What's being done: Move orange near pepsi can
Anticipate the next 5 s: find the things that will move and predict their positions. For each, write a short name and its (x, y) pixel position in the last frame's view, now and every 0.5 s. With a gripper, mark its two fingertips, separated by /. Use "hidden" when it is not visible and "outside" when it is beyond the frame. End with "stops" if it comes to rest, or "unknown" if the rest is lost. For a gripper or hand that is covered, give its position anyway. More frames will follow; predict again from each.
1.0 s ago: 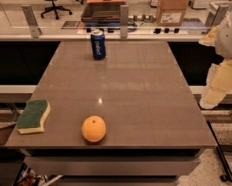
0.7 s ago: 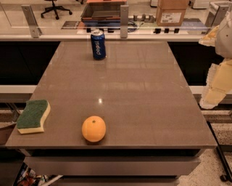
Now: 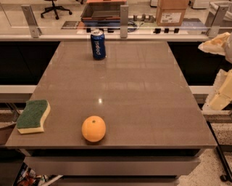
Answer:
robot gripper: (199, 47)/(204, 110) (189, 54)/(198, 122) (173, 56)/(185, 134) (153, 53)/(153, 129) (146, 52)/(141, 127) (137, 60)/(126, 132) (124, 73)/(109, 140) (113, 87)/(96, 148) (100, 102)/(86, 150) (95, 109)/(85, 140) (92, 111)/(83, 136)

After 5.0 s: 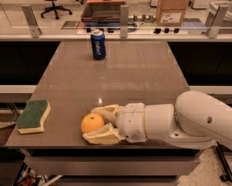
orange: (93, 126) (92, 123) (92, 112) (94, 91) (96, 70) (99, 56) (102, 56) (105, 56) (108, 58) stops
robot gripper: (92, 111)/(83, 136) (91, 109)/(83, 133) (91, 98)/(82, 121) (94, 79)/(85, 99) (98, 60)/(87, 76) (101, 47)/(90, 61) (104, 47)/(93, 59) (107, 48)/(97, 59) (110, 50)/(100, 61) stops

